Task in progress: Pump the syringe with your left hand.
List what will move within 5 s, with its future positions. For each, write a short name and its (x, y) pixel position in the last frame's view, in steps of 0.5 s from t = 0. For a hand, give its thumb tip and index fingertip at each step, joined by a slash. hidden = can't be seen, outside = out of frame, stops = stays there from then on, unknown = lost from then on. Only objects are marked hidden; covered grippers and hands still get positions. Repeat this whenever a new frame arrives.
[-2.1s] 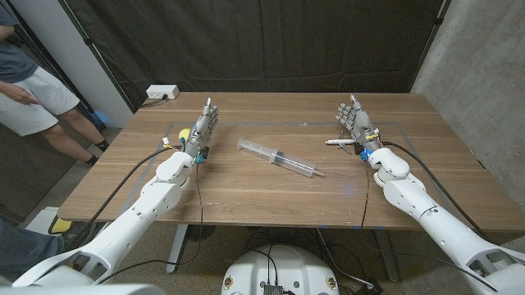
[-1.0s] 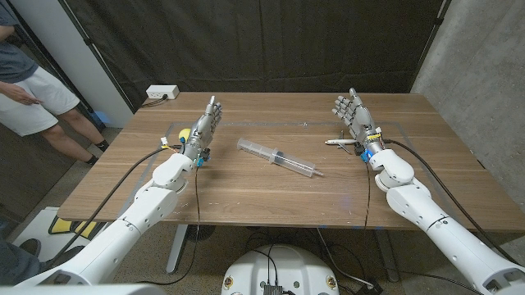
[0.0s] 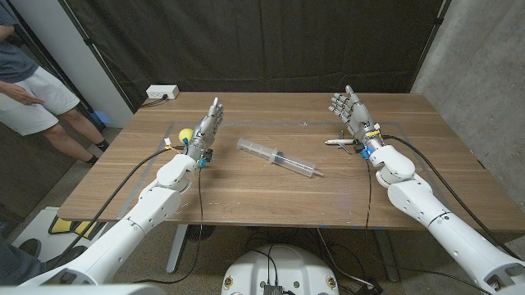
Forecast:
right robot hand: (348, 86)/(335, 94) (347, 85)/(334, 93) (346, 84)/(333, 92) (340, 85)/(328, 91) (338, 88)/(325, 92) (332, 94)/(321, 95) (320, 101)/(317, 99) (310, 109)/(314, 101) (303, 115)/(310, 104) (296, 122)/(305, 107) (289, 128)/(301, 110)

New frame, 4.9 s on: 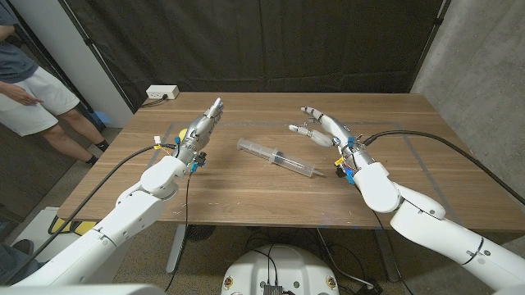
right robot hand: (290, 127)/(302, 109) (287, 133)/(299, 113) (284, 138)/(297, 117) (284, 143)/(296, 122) (285, 151)/(294, 128) (285, 158)/(292, 135) (284, 163)/(291, 140) (284, 166)/(291, 144) (284, 170)/(291, 148) (284, 172)/(290, 152) (284, 169)/(290, 152)

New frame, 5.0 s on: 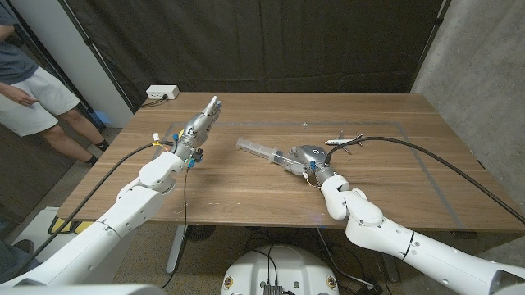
large clear plastic syringe: (278, 157) (278, 157) (277, 158) (279, 147) (277, 134) (274, 131) (268, 132) stops
left robot hand: (216, 97)/(220, 102) (214, 98)/(218, 102) (213, 97)/(218, 102) (213, 95)/(217, 99) (214, 92)/(217, 96) (214, 87)/(218, 91) (219, 84)/(222, 88) (224, 85)/(228, 88) (226, 85)/(230, 88) stops
right robot hand: (284, 169)/(290, 152) (284, 167)/(290, 151) (282, 169)/(288, 152) (285, 159)/(291, 142) (285, 148)/(292, 131) (283, 146)/(288, 129) (278, 147)/(284, 128) (275, 145)/(280, 126) (272, 143)/(278, 124) stops

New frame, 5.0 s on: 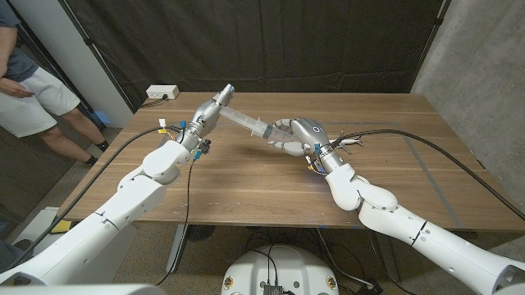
large clear plastic syringe: (266, 130) (267, 129) (269, 129) (270, 130) (272, 130) (273, 131) (274, 131) (275, 131) (275, 131) (277, 130) (280, 127)
left robot hand: (230, 85)/(233, 88) (232, 84)/(235, 88) (235, 85)/(239, 88) (240, 87)/(244, 90) (245, 88)/(249, 92) (249, 90)/(252, 93) (252, 92)/(256, 95) (256, 93)/(259, 96) (258, 93)/(261, 96) (255, 93)/(258, 96) (250, 92)/(253, 94)
human hand on the left: (25, 87)/(35, 94) (20, 101)/(32, 109) (17, 103)/(27, 112) (19, 104)/(30, 113) (21, 104)/(32, 113) (24, 100)/(35, 109) (27, 97)/(39, 105) (29, 94)/(40, 102) (25, 95)/(37, 103) stops
human hand on the right: outside (48, 75)/(55, 78) (49, 73)/(56, 75) (46, 71)/(52, 75) (42, 70)/(48, 75) (27, 60)/(33, 65) (13, 51)/(19, 56) (8, 47)/(14, 53) stops

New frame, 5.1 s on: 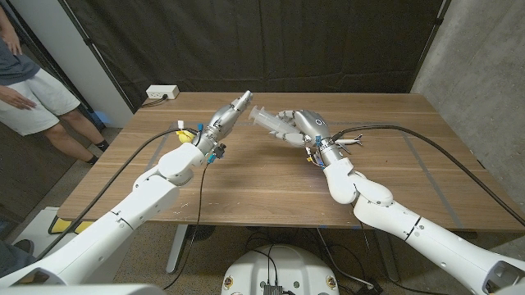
large clear plastic syringe: (281, 127) (284, 128) (287, 131) (290, 134) (292, 136) (294, 140) (297, 145) (300, 149) (302, 150) stops
left robot hand: (249, 92)/(252, 94) (243, 91)/(246, 94) (238, 90)/(241, 94) (235, 90)/(238, 93) (235, 89)/(239, 93) (235, 90)/(239, 93) (236, 89)/(240, 93) stops
right robot hand: (270, 133)/(277, 116) (273, 133)/(281, 117) (275, 136)/(283, 119) (278, 138)/(286, 122) (280, 140)/(289, 123) (283, 145)/(291, 128) (286, 149)/(294, 132) (288, 153)/(297, 137) (289, 155)/(298, 138) (291, 156)/(299, 139) (292, 158)/(300, 141)
human hand on the left: (25, 97)/(36, 105) (26, 95)/(37, 103) (27, 94)/(38, 101) (27, 94)/(39, 101) (27, 96)/(39, 103) (30, 93)/(41, 102) (45, 72)/(59, 80) (51, 60)/(67, 65) (51, 63)/(66, 71) (48, 59)/(62, 66) outside
human hand on the right: (10, 48)/(16, 55) (10, 48)/(16, 55) (10, 48)/(16, 56) (10, 48)/(16, 56) (10, 48)/(16, 54) (25, 56)/(36, 59) (2, 61)/(11, 60) outside outside outside outside

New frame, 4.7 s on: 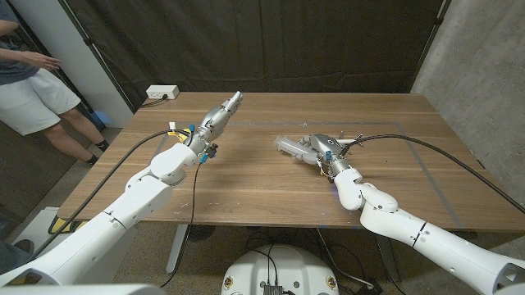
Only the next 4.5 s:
left robot hand: (239, 92)/(242, 95) (239, 92)/(242, 96) (240, 93)/(243, 97) (240, 93)/(242, 98) (239, 93)/(242, 96) (238, 92)/(241, 95) (237, 92)/(241, 95) (237, 92)/(240, 96) (230, 93)/(234, 96) (222, 93)/(227, 96)
right robot hand: (291, 157)/(299, 140) (293, 159)/(300, 142) (294, 161)/(301, 144) (294, 161)/(302, 145) (296, 161)/(301, 145) (296, 161)/(300, 143) (293, 152)/(300, 135) (294, 138)/(302, 123) (309, 110)/(316, 108) (331, 94)/(326, 98)

